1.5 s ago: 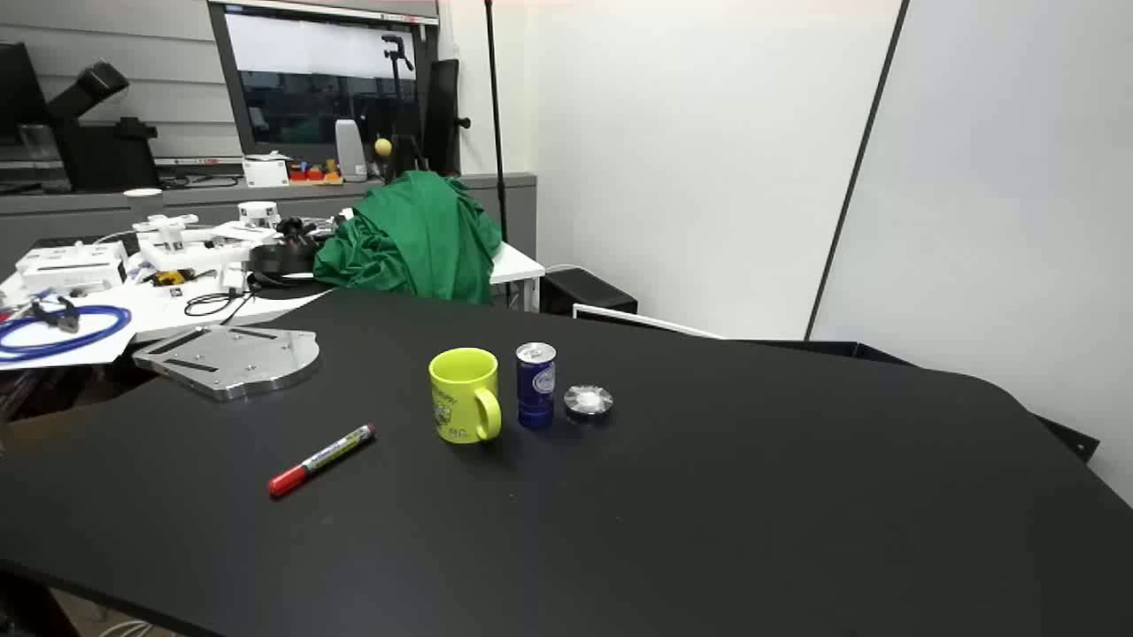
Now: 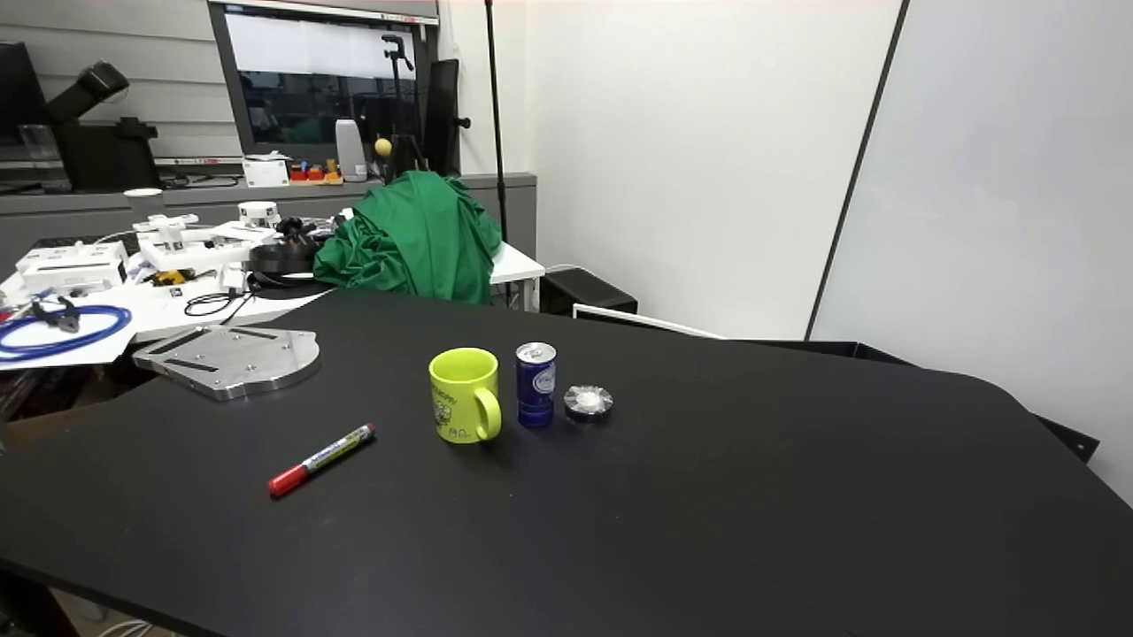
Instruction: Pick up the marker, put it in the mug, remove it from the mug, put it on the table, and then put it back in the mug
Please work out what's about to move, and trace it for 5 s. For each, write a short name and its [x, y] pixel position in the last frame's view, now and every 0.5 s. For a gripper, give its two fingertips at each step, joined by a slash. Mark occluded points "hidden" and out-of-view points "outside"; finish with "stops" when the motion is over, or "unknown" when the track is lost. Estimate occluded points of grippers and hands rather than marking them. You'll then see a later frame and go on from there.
gripper: outside [440, 26]/[360, 26] [402, 178]/[344, 166] [373, 267]/[320, 252] [374, 317]/[323, 301] [362, 362]/[311, 345] [362, 406]/[312, 387] [370, 433]/[321, 413] [382, 440]/[336, 416] [388, 449]/[351, 426] [387, 442]/[372, 430]

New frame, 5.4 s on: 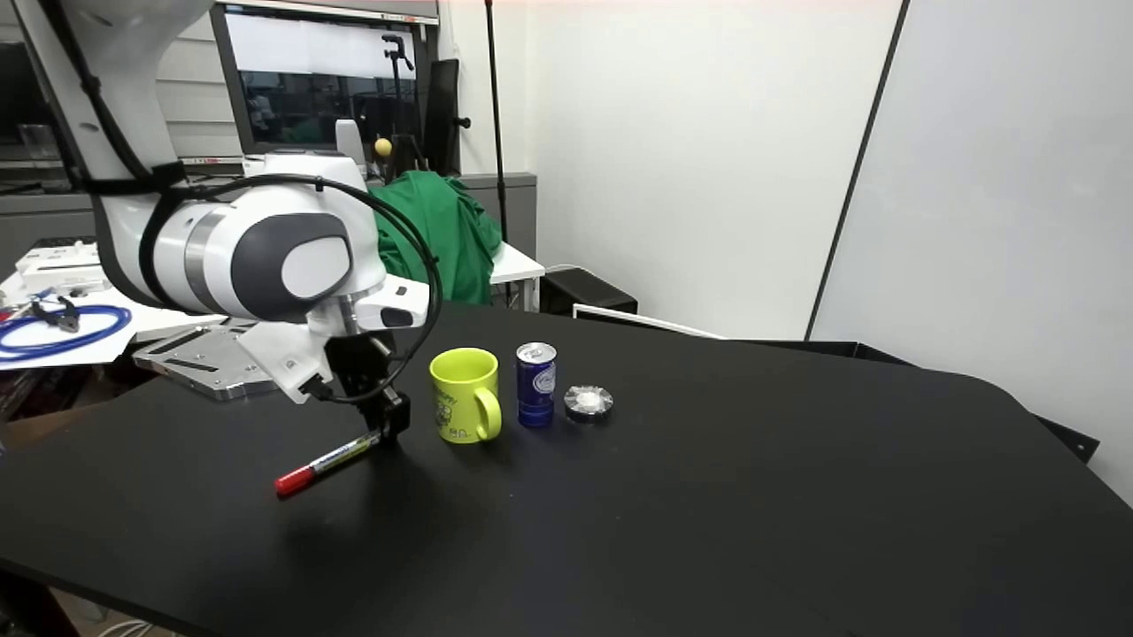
marker with red cap: [329, 462] [371, 440] [374, 371] [402, 310] [444, 267] [488, 255] [504, 255] [503, 265] [500, 281] [499, 299] [498, 317]
gripper: [391, 440]/[382, 432] [430, 424]/[421, 416] [432, 358]/[423, 350] [439, 297]/[431, 290] [501, 247]/[490, 242] [534, 227]/[521, 225] [547, 220]/[533, 219] [539, 228]/[526, 226] [537, 246]/[524, 243] [538, 260]/[525, 257] [533, 282]/[521, 279]

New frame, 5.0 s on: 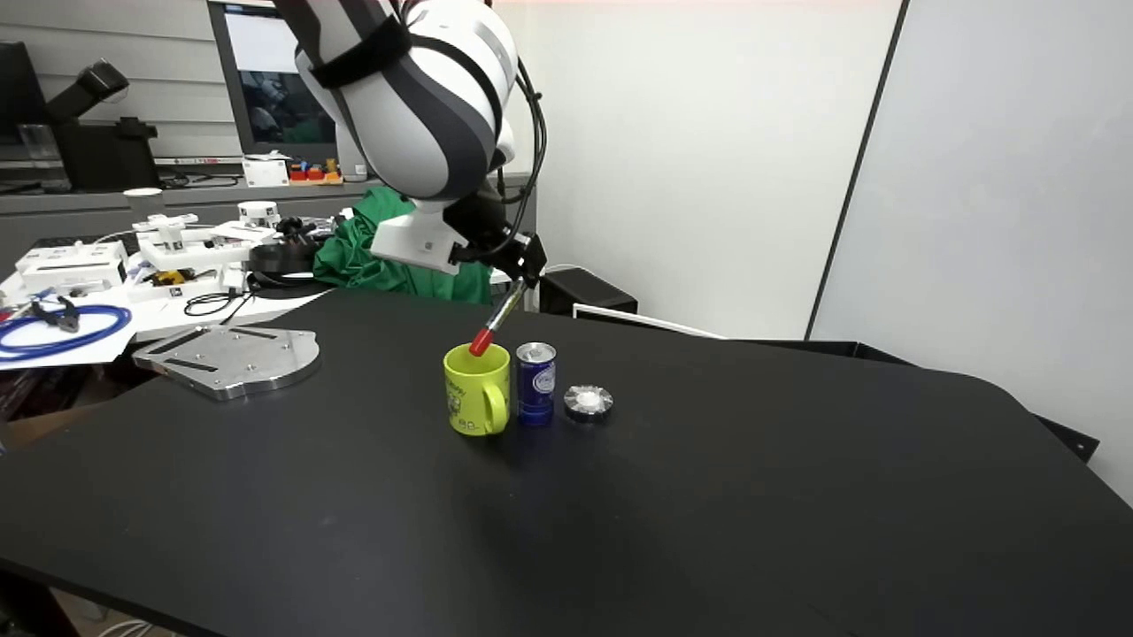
marker with red cap: [498, 317] [486, 339] [481, 352] [481, 360] [480, 369] stops
gripper: [533, 282]/[521, 279] [520, 304]/[508, 301] [512, 318]/[500, 315] [510, 319]/[479, 311] [483, 307]/[432, 294] [434, 401]/[374, 376] [375, 482]/[310, 452] [410, 393]/[342, 369] [479, 228]/[405, 217] [567, 168]/[491, 162] [570, 205]/[500, 197]

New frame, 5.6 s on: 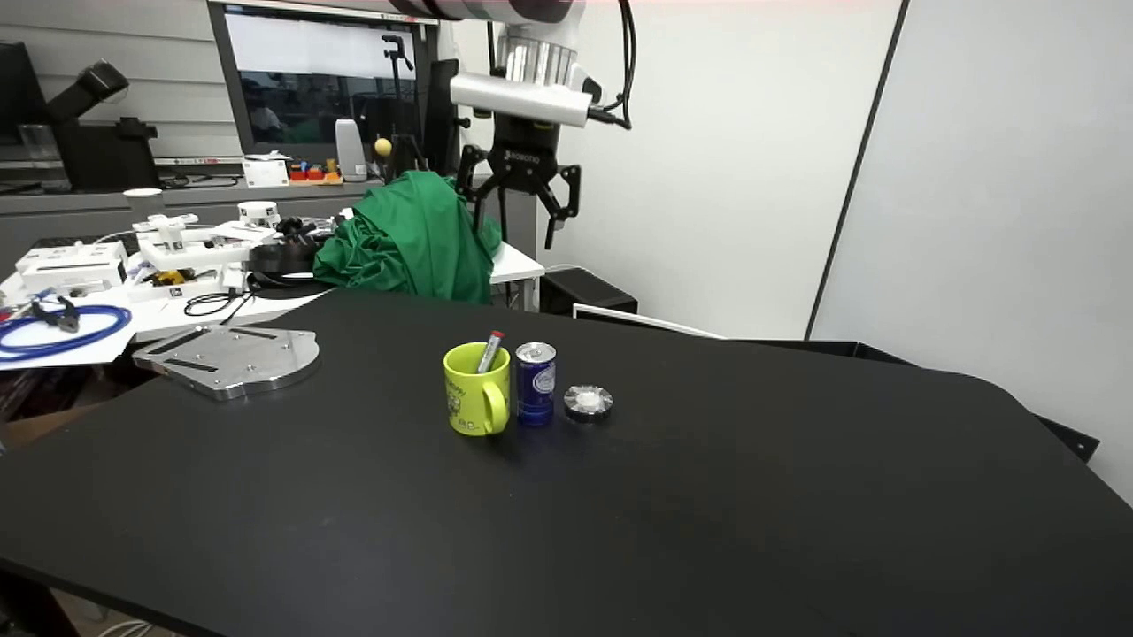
marker with red cap: [480, 372] [480, 372] [480, 372] [480, 372] [480, 372] [479, 372] [483, 361] [502, 322] [520, 283] [534, 306] [546, 386]
gripper: [547, 246]/[482, 233] [536, 283]/[474, 266] [529, 311]/[469, 292] [524, 325]/[465, 307] [516, 338]/[461, 322] [500, 344]/[475, 337] [500, 343]/[486, 339] [504, 280]/[490, 276] [531, 222]/[515, 218] [565, 263]/[547, 258] [580, 345]/[561, 339]

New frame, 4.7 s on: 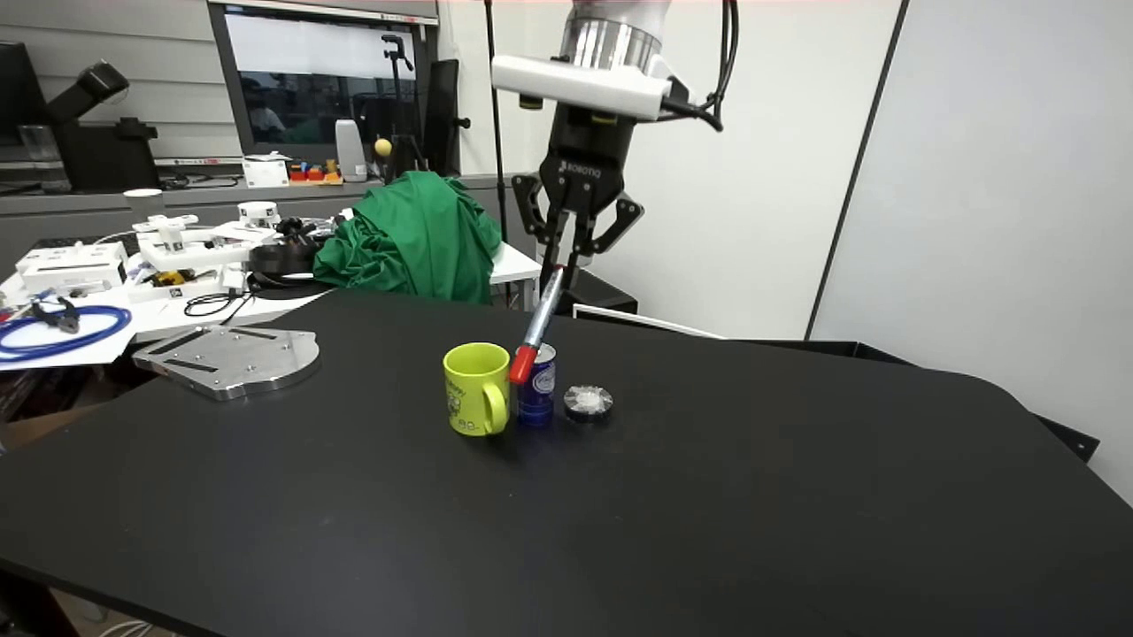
marker with red cap: [538, 327] [550, 415] [555, 482] [560, 530] [569, 544] stops
gripper: [569, 287]/[551, 282] [584, 372]/[566, 365] [590, 445]/[571, 437] [594, 483]/[574, 474] [600, 476]/[547, 455] [586, 469]/[497, 441] [607, 472]/[505, 448] [632, 474]/[530, 453] [632, 475]/[530, 453] [615, 493]/[520, 470] [613, 541]/[521, 515]

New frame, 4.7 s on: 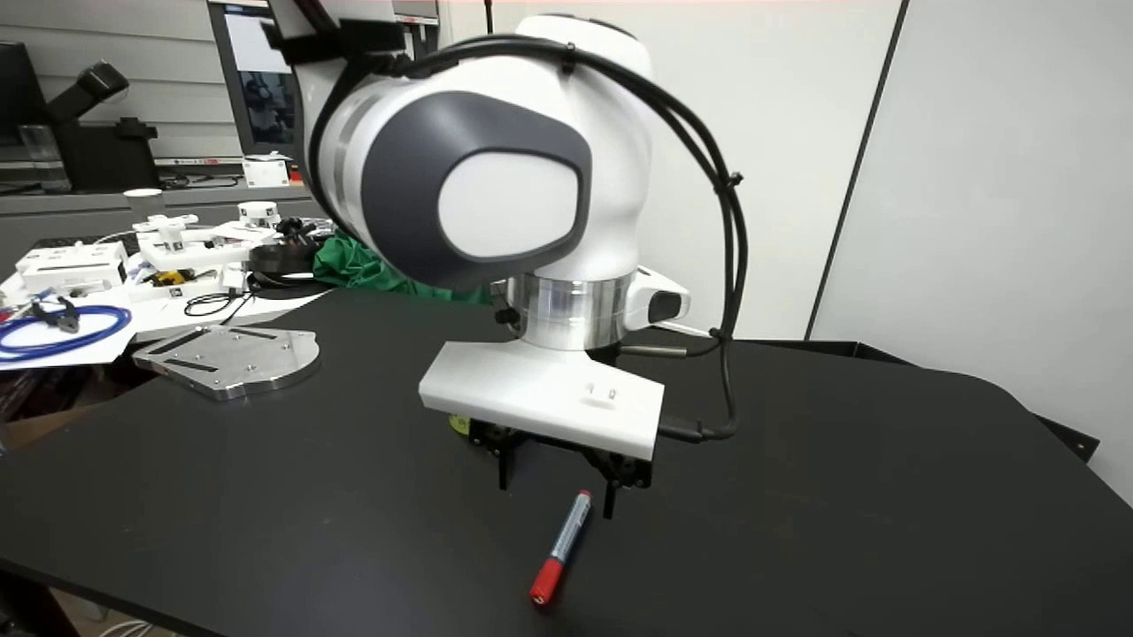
gripper: [608, 504]/[515, 481] [625, 564]/[531, 537] [637, 622]/[543, 594] [633, 621]/[543, 600] [611, 615]/[569, 606] [588, 616]/[588, 616] [604, 615]/[566, 606] [625, 593]/[545, 577] [625, 578]/[539, 562] [610, 571]/[544, 559] [586, 561]/[563, 557]

